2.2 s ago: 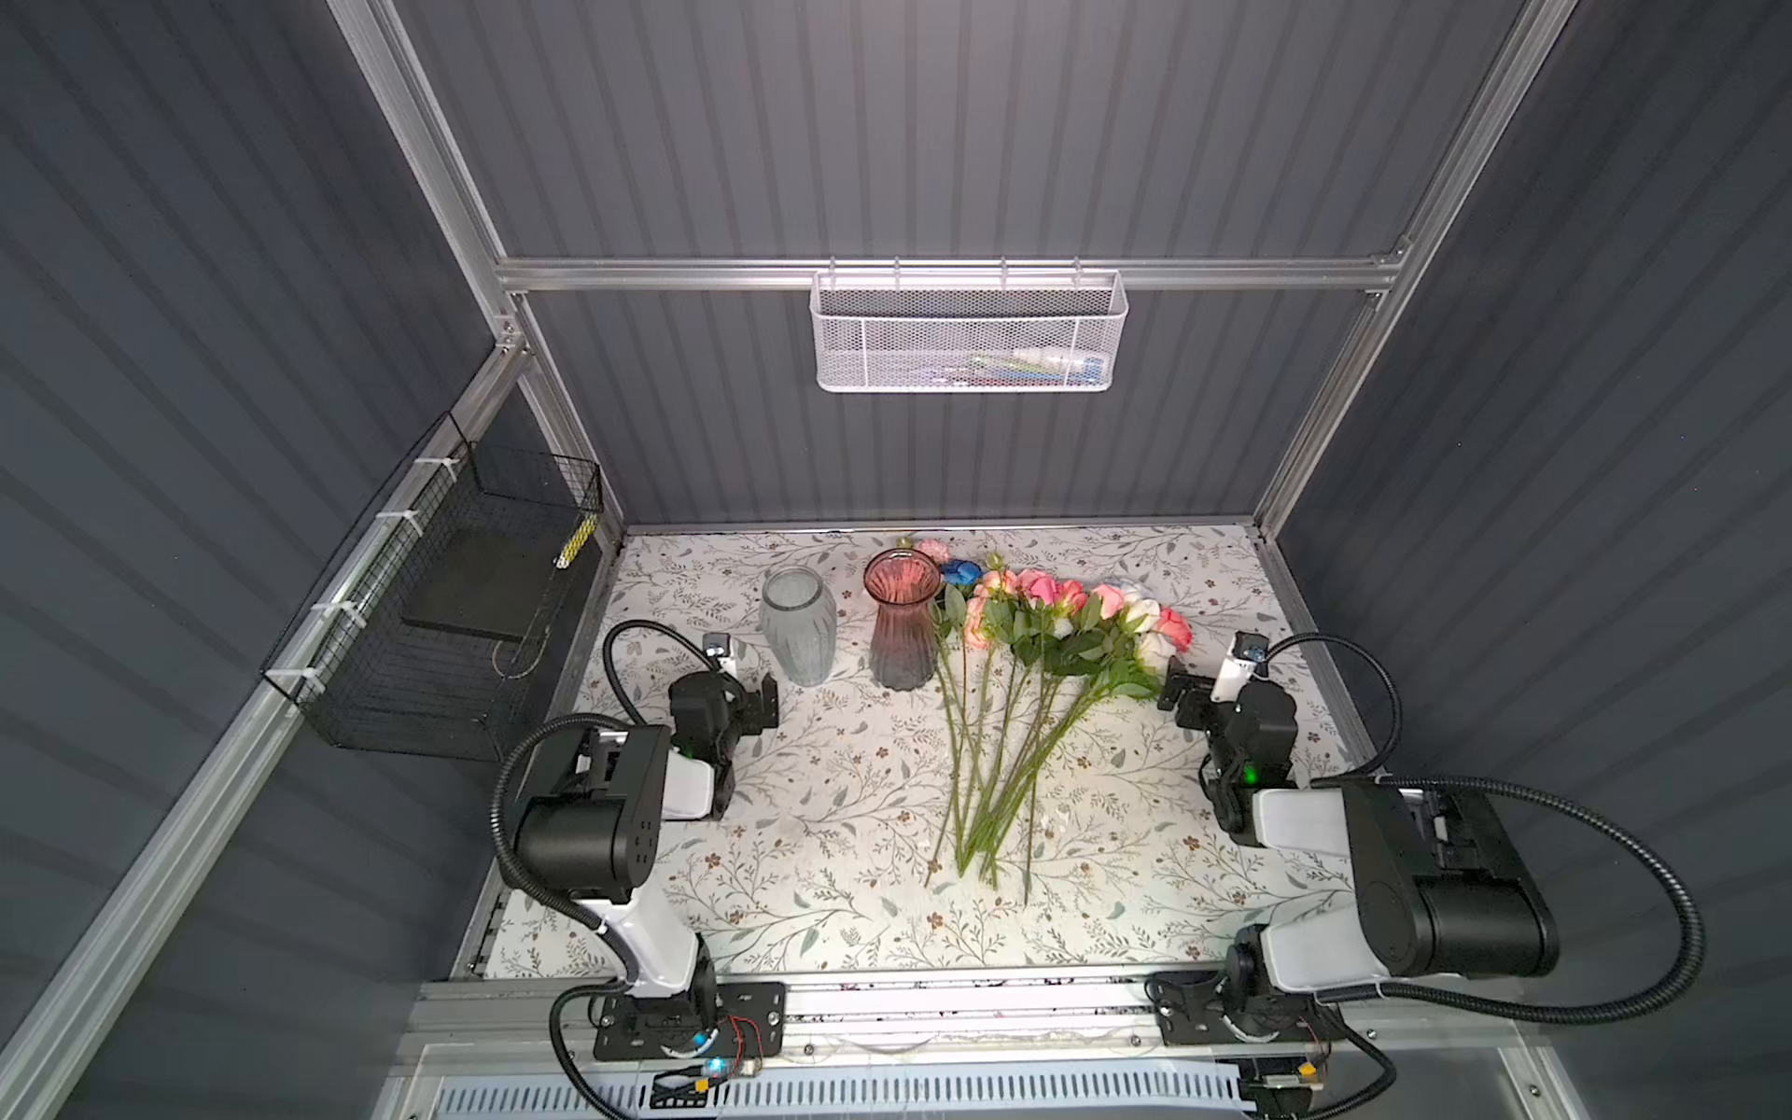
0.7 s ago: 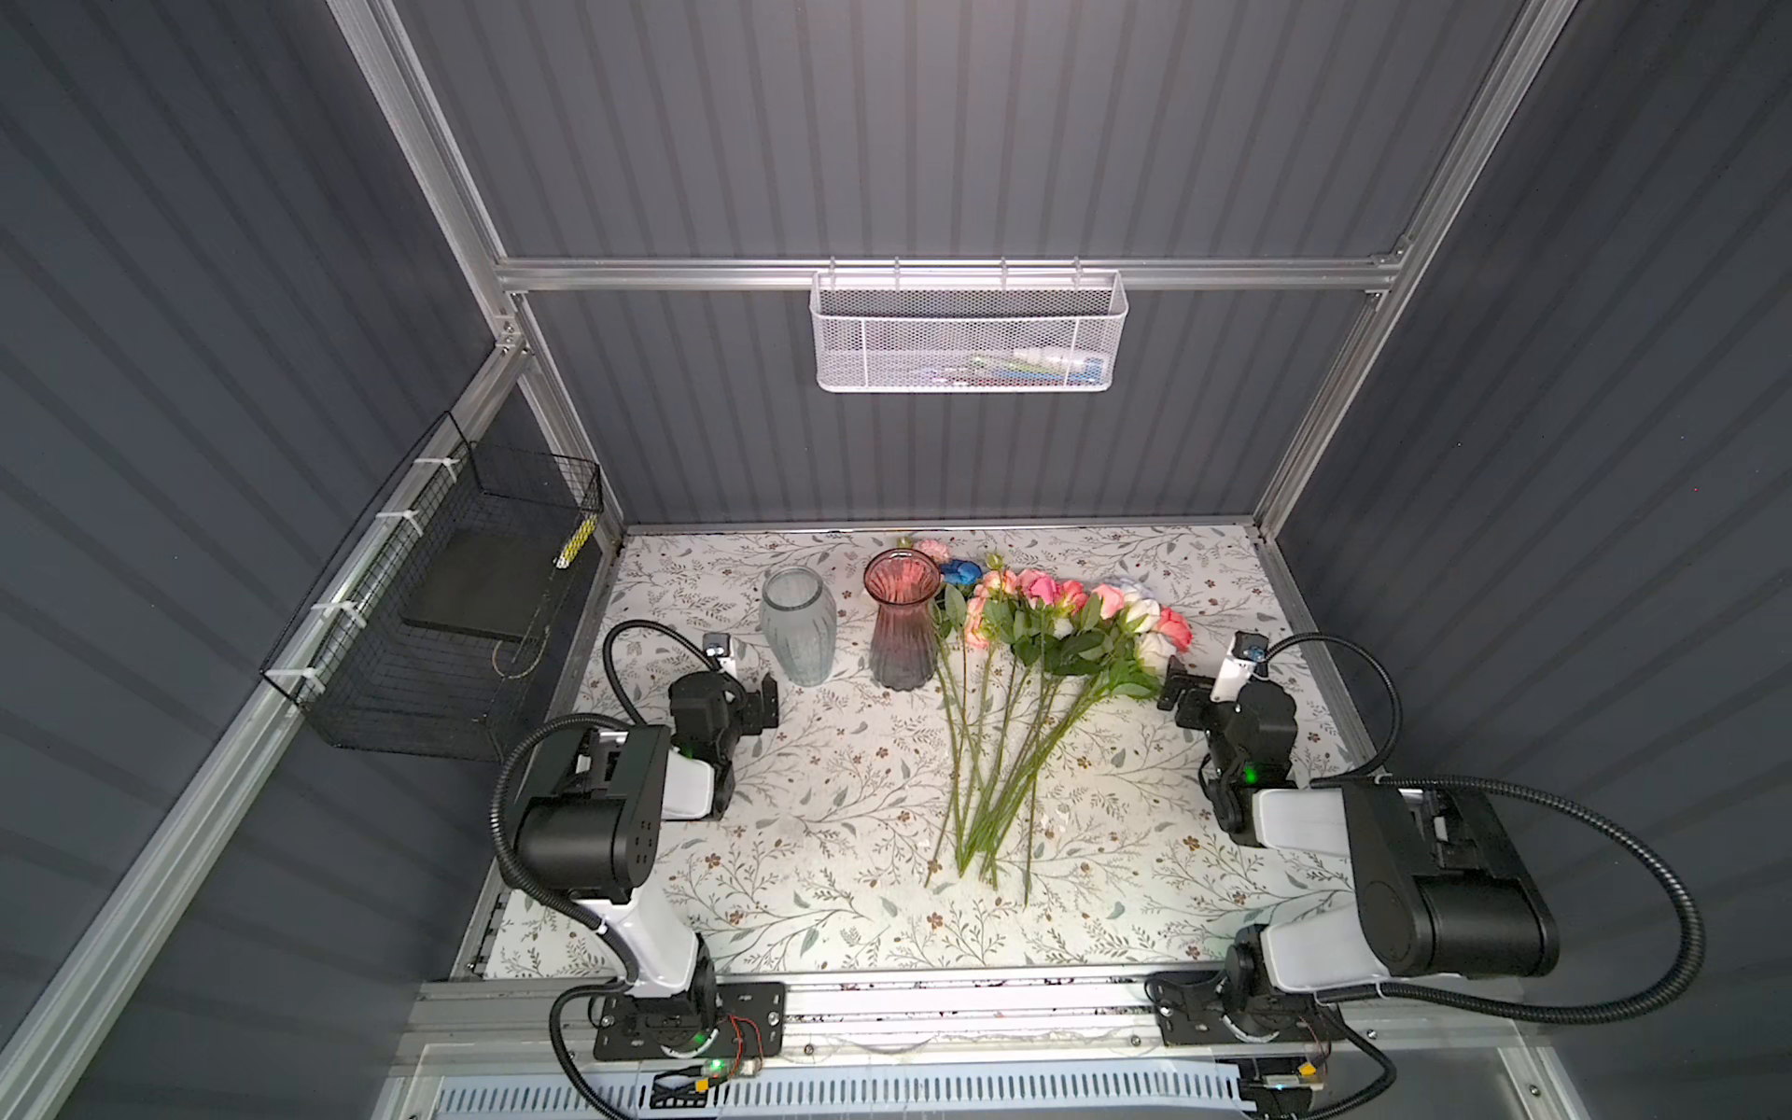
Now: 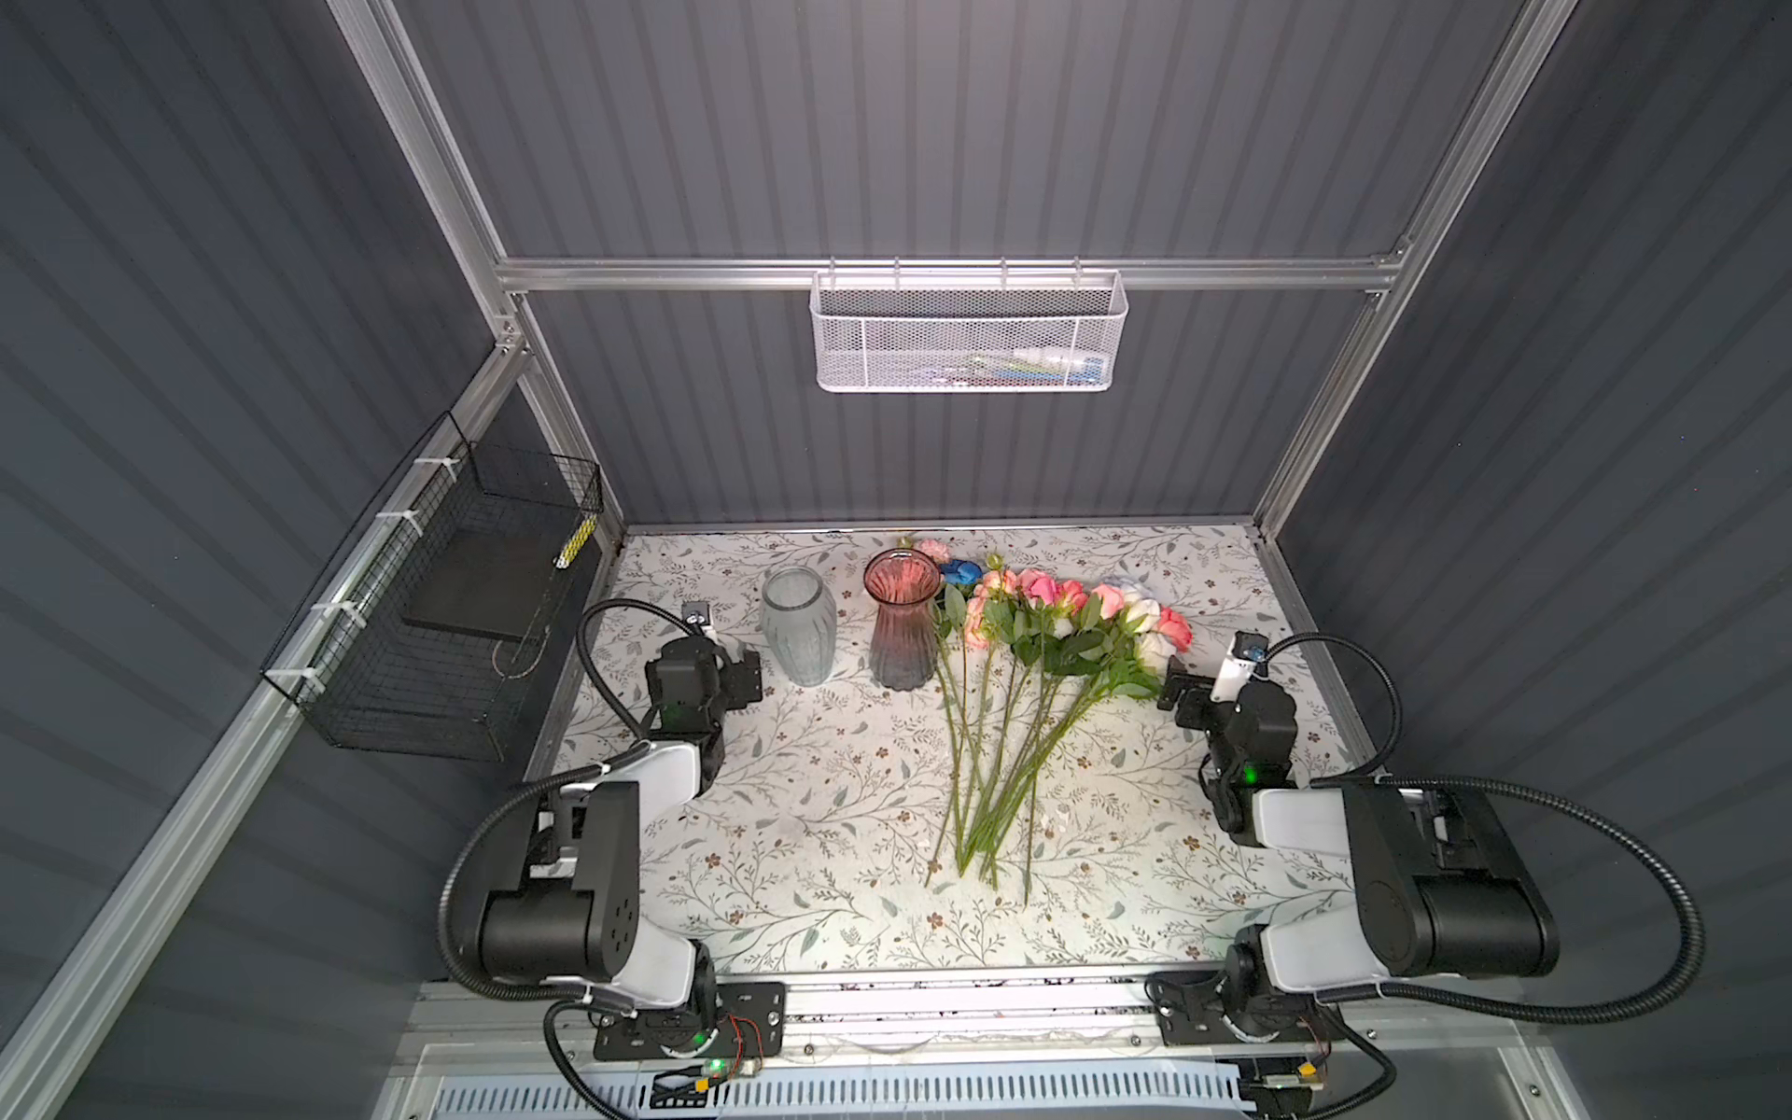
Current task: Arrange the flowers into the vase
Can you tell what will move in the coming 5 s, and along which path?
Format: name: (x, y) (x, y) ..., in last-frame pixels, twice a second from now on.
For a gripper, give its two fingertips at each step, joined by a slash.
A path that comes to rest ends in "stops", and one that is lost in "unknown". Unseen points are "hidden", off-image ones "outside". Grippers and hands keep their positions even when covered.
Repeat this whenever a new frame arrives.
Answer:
pink ribbed glass vase: (902, 619) (902, 619) (902, 619) (902, 619) (902, 619) (902, 619) (902, 618) (902, 616) (908, 618) (935, 600) (1043, 639)
robot's left gripper: (674, 659)/(743, 654) (631, 649)/(709, 634) (599, 619)/(676, 579) (692, 658)/(749, 628) (707, 675)/(764, 649) (709, 681)/(767, 655) (706, 685)/(766, 659) (705, 688)/(767, 662) (710, 677)/(769, 651) (723, 653)/(778, 629) (799, 615)/(853, 604)
robot's right gripper: (1172, 660)/(1240, 670) (1206, 600)/(1280, 620) (1162, 549)/(1189, 567) (987, 554)/(1019, 566) (922, 558)/(955, 567) (910, 573)/(940, 580) (915, 583)/(932, 587) (917, 585)/(925, 587) (925, 590)/(931, 592) (937, 564)/(944, 566) (1066, 595)/(1074, 597)

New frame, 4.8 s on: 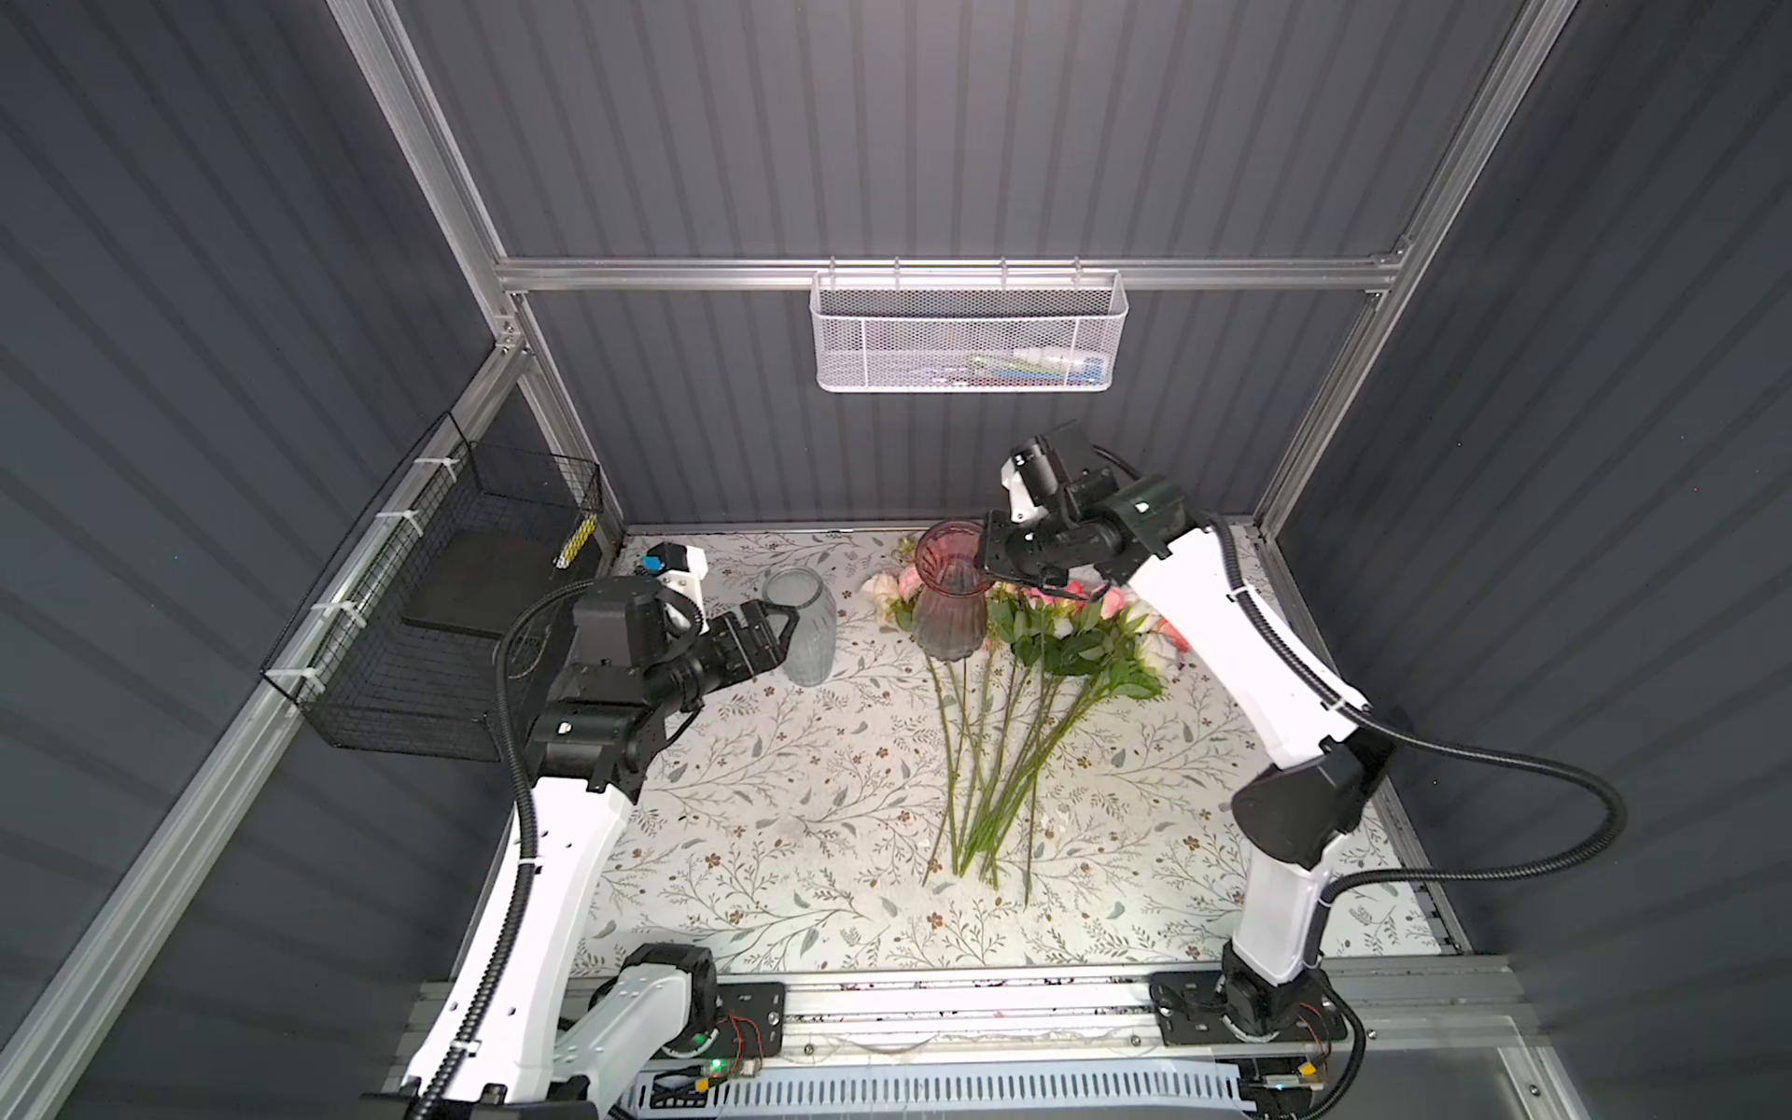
pink ribbed glass vase: (952, 588) (1148, 697) (1165, 739) stops
bright pink rose: (1050, 714) (1050, 714) (1050, 714) (1050, 714) (1050, 714) (1050, 714) (1050, 714) (1052, 709) (1064, 675) (1069, 598) (1072, 506)
robot's left gripper: (745, 634)/(798, 614) (859, 599)/(915, 595) (922, 574)/(980, 575) (935, 574)/(991, 578) (1007, 678)/(1024, 682) (1038, 677)/(1053, 681) (1038, 690)/(1048, 692) (1047, 694)/(1050, 694) (1053, 684)/(1054, 684) (1059, 610)/(1061, 611) (1052, 487)/(1054, 487)
robot's right gripper: (978, 561)/(985, 563) (1176, 675)/(1184, 678) (1200, 717)/(1206, 722) (1207, 679)/(1238, 698) (1227, 679)/(1254, 696) (1199, 705)/(1227, 725) (1200, 699)/(1228, 719) (1203, 699)/(1232, 719) (1205, 699)/(1233, 720) (1206, 698)/(1235, 720) (1217, 686)/(1249, 709)

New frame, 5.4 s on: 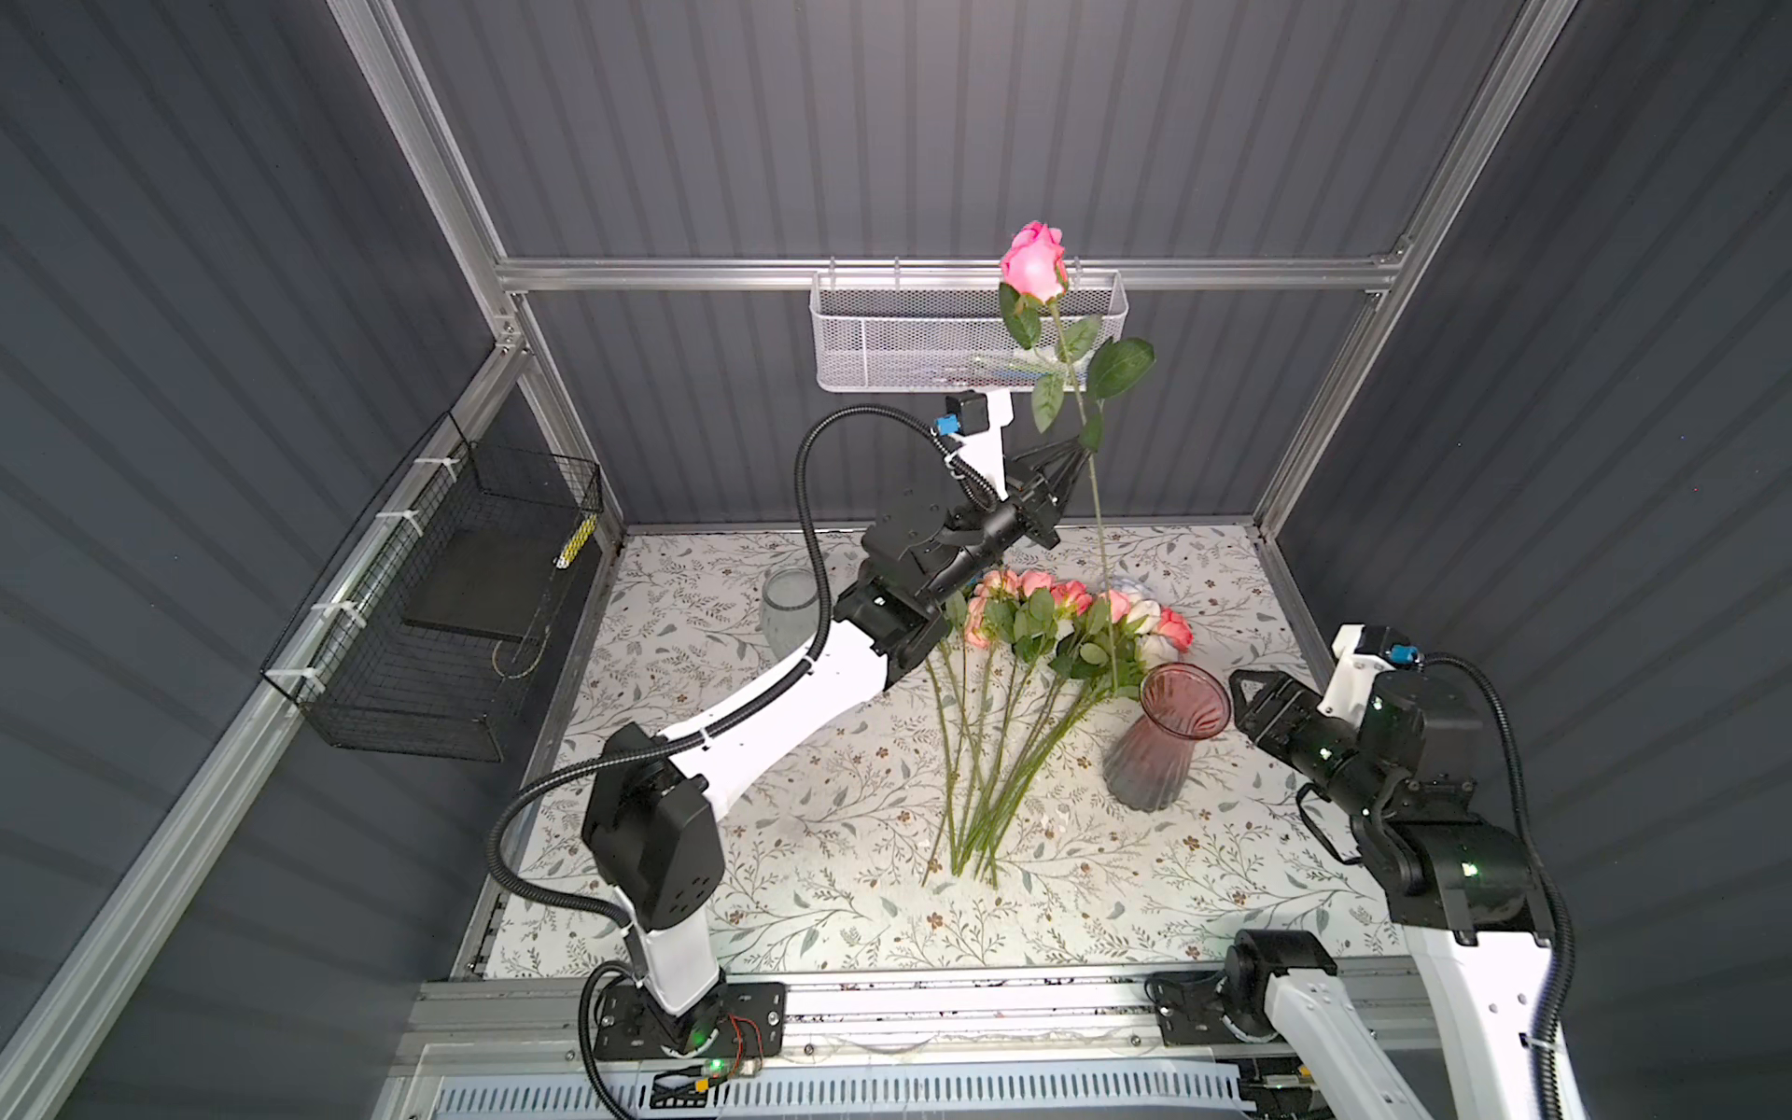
bright pink rose: (1075, 426) (1126, 478) (1176, 531) (1219, 590) (1202, 606) (1173, 588) stops
robot's left gripper: (1090, 437)/(1091, 438) (1132, 428)/(1134, 429) (1181, 508)/(1183, 508) (1189, 629)/(1206, 643) (1136, 608)/(1182, 650) (1019, 632)/(1064, 663) (1003, 717)/(1023, 729) (1012, 679)/(1035, 692) (1007, 700)/(1016, 706) (1013, 663)/(1025, 670) (950, 670)/(969, 677)

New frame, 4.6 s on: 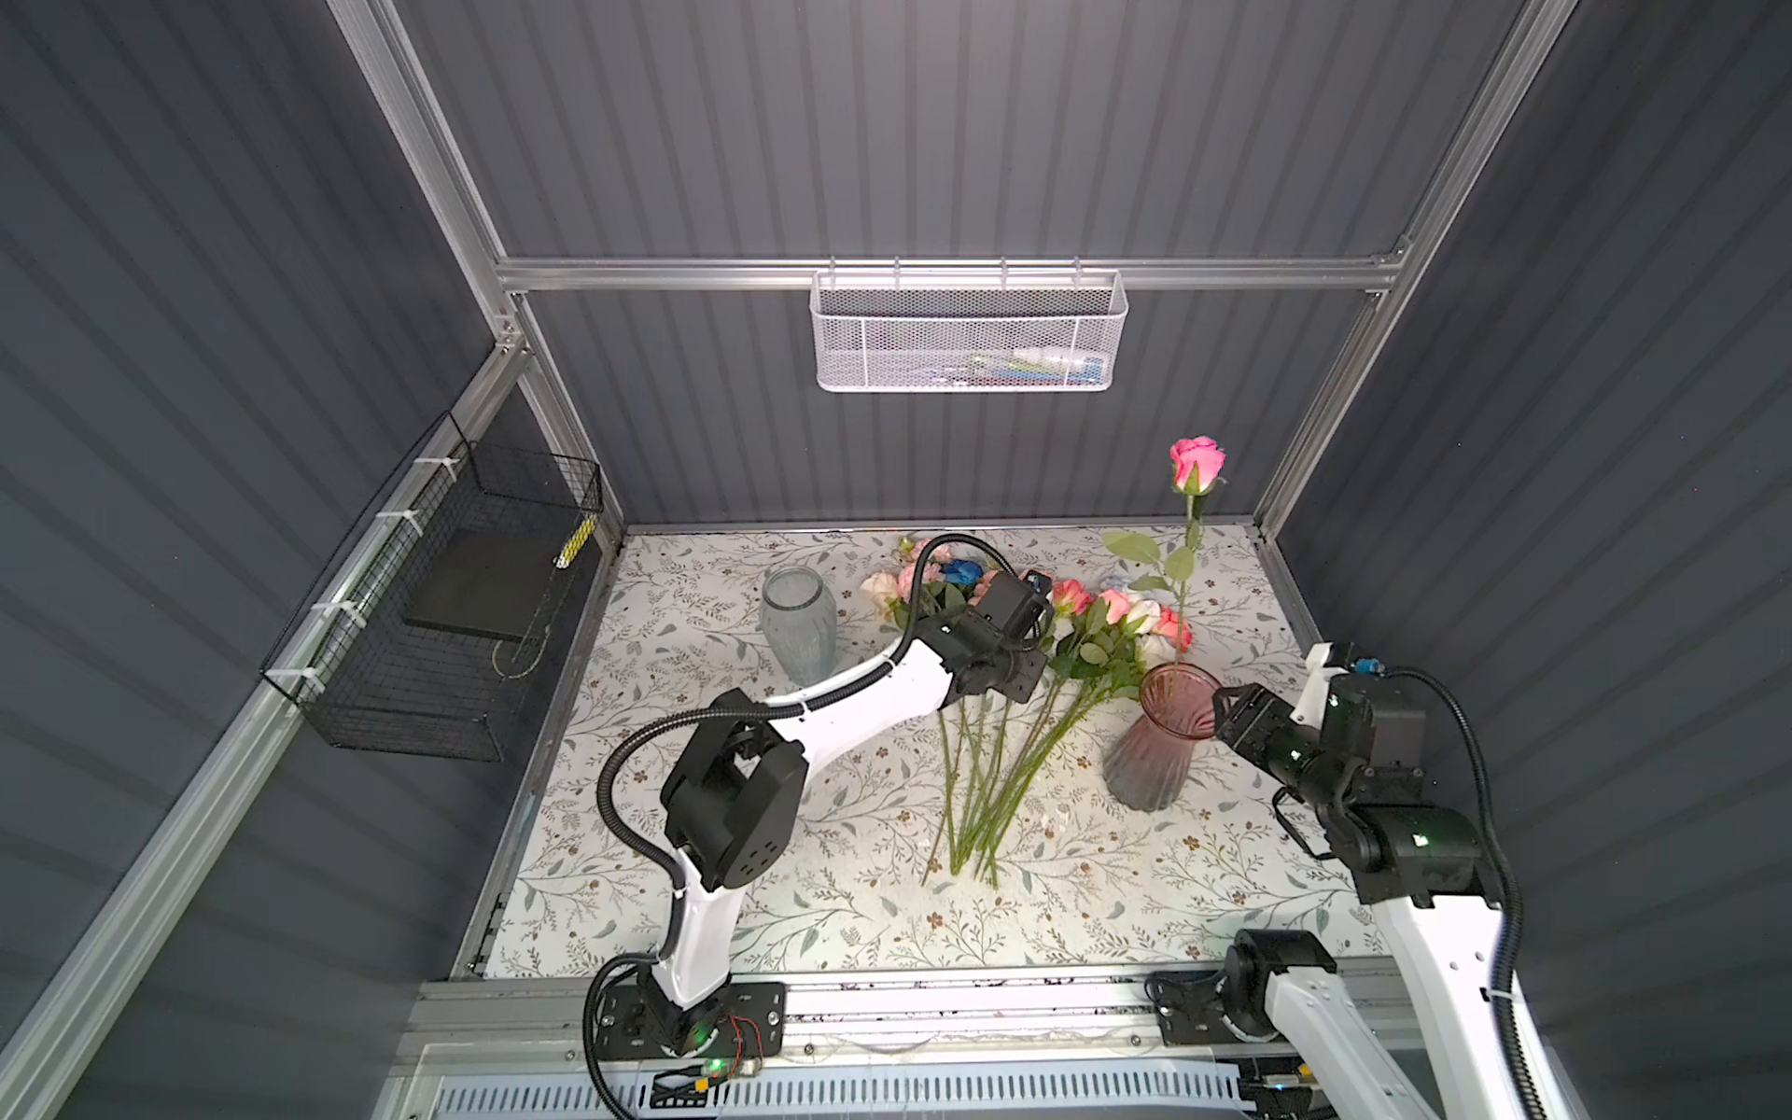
blue rose: (952, 694) (952, 694) (952, 694) (955, 694) (952, 649) (951, 577) (963, 349) (1091, 369) (1158, 431) (1193, 384) (1203, 412)
robot's left gripper: (1009, 655)/(1027, 664) (943, 667)/(963, 674) (956, 659)/(976, 666) (965, 667)/(971, 669) (984, 612)/(986, 612) (962, 579)/(964, 579) (985, 400)/(987, 401) (1154, 417)/(1155, 418) (1186, 457)/(1188, 458) (1210, 431)/(1211, 432) (1225, 447)/(1226, 448)

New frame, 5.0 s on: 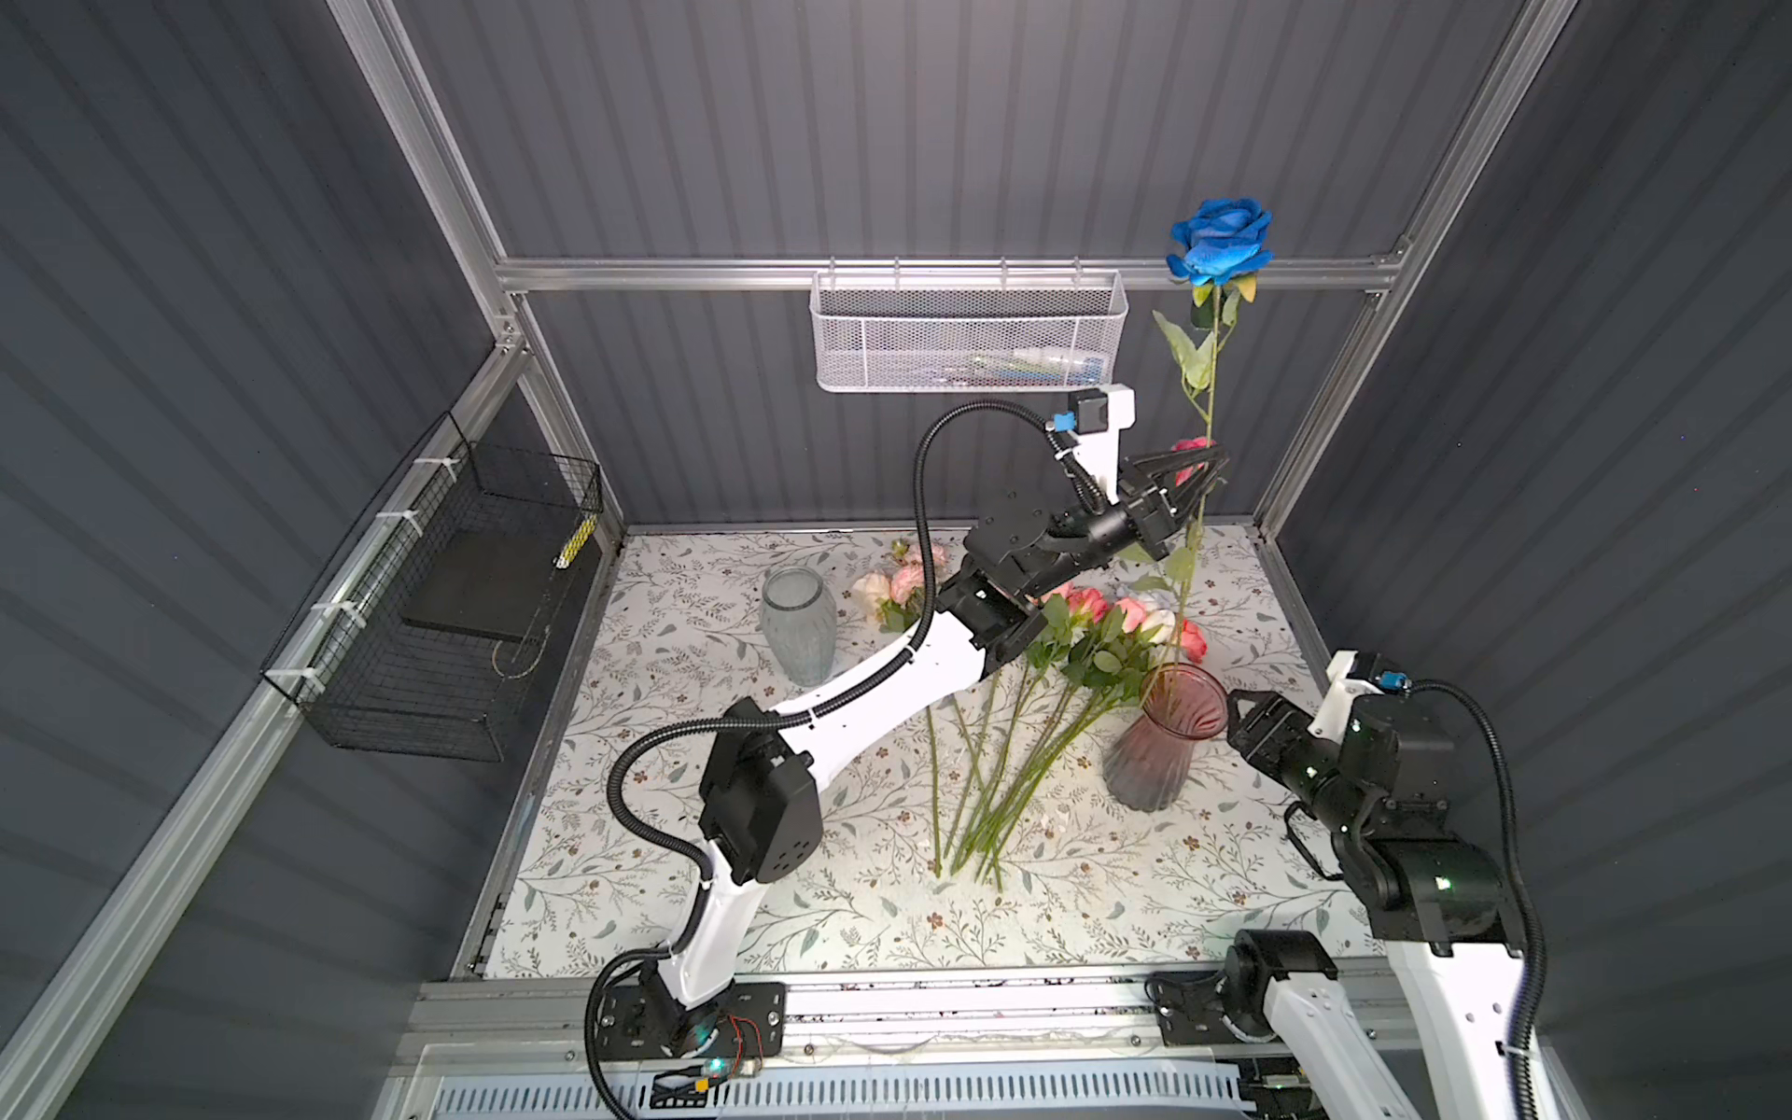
blue rose: (1204, 414) (1226, 384) (1226, 381) (1218, 432) (1212, 568) stops
pale pink peony stem with bud: (935, 666) (935, 666) (935, 666) (935, 666) (935, 666) (935, 666) (935, 666) (939, 666) (963, 666) (969, 602) (944, 504)
robot's left gripper: (1226, 448)/(1227, 449) (1240, 431)/(1242, 432) (1244, 432)/(1245, 433) (1245, 440)/(1246, 441) (1209, 572)/(1228, 585) (1118, 592)/(1167, 630) (923, 657)/(955, 658) (944, 684)/(964, 682) (954, 680)/(956, 680) (963, 626)/(966, 626) (944, 595)/(947, 595)

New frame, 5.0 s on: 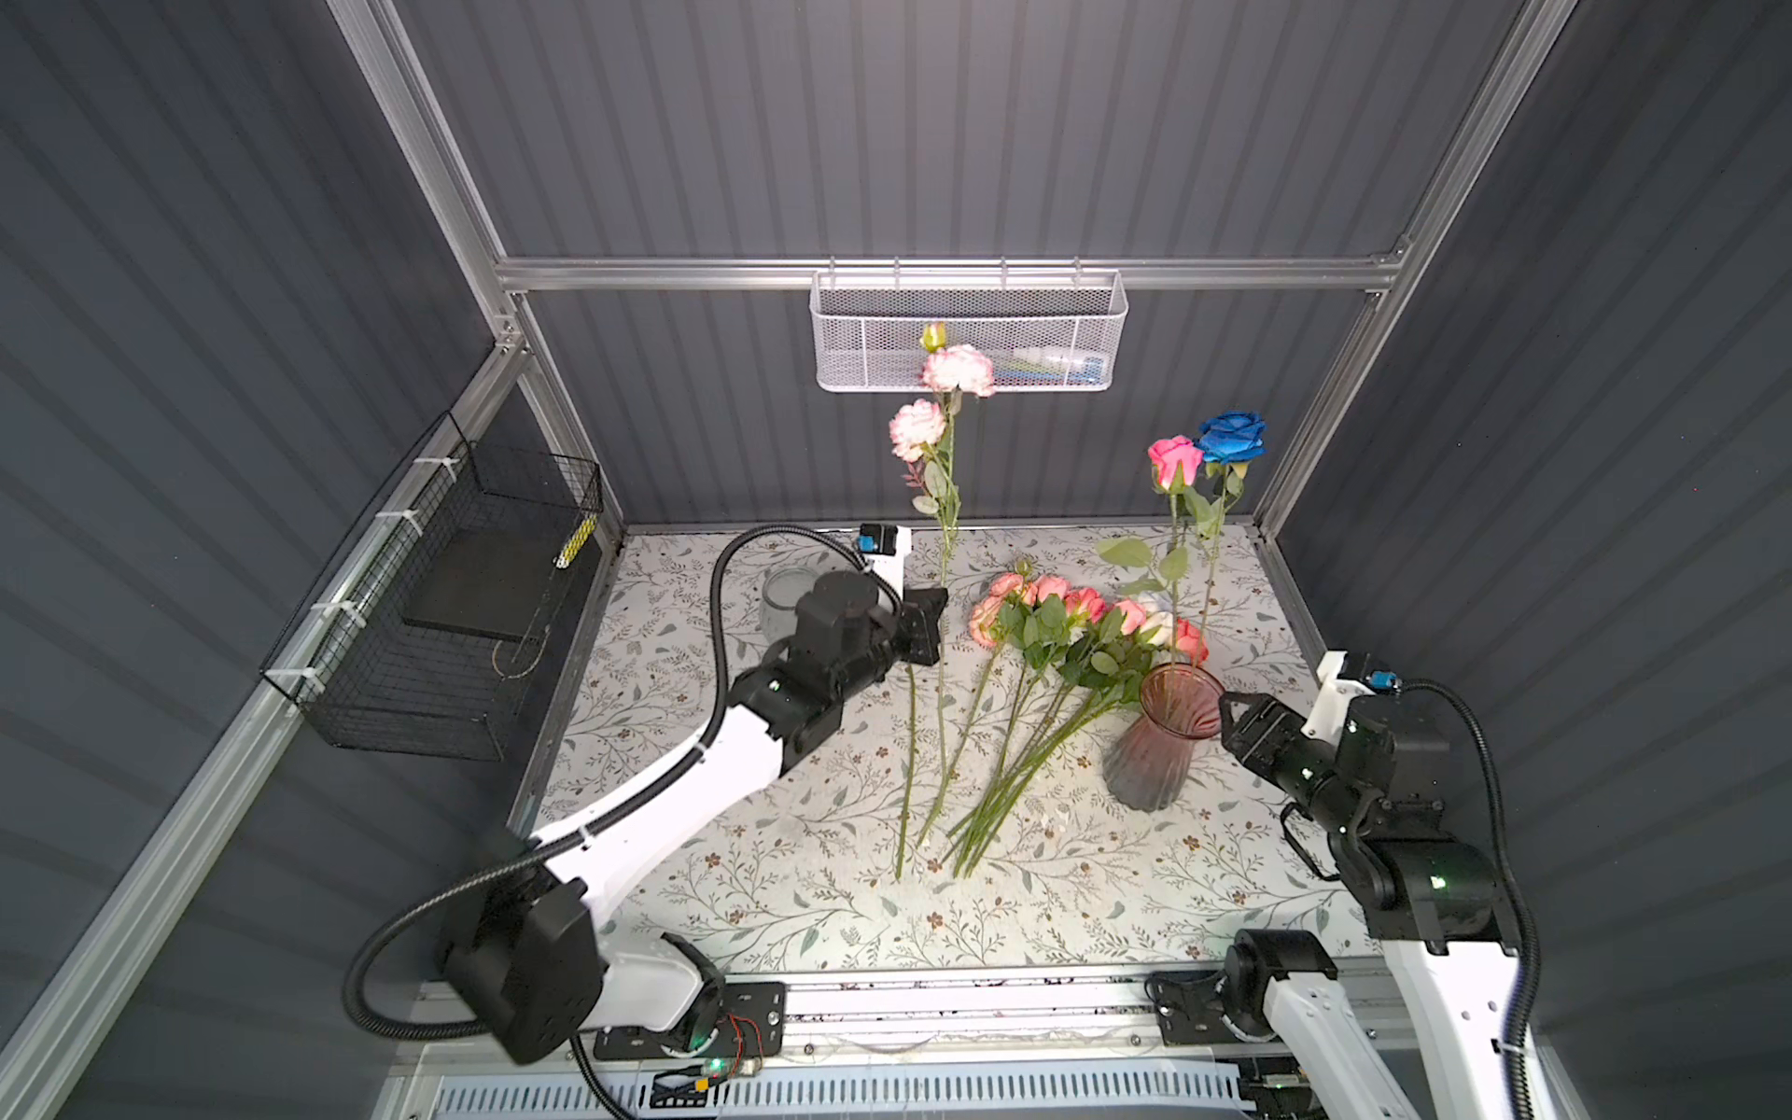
pale pink peony stem with bud: (944, 504) (983, 353) (1131, 294) (1197, 389) (1263, 484) (1319, 562) (1331, 570) stops
peach flower stem with bud: (977, 689) (977, 689) (977, 689) (977, 689) (977, 689) (977, 689) (977, 689) (977, 689) (977, 689) (974, 689) (997, 619)
robot's left gripper: (944, 595)/(947, 595) (1016, 503)/(1019, 504) (1159, 465)/(1162, 467) (1192, 538)/(1195, 540) (1198, 610)/(1221, 632) (1143, 614)/(1178, 645) (925, 622)/(965, 630) (916, 679)/(950, 690) (977, 680)/(1005, 691) (975, 709)/(980, 711) (982, 652)/(985, 653)

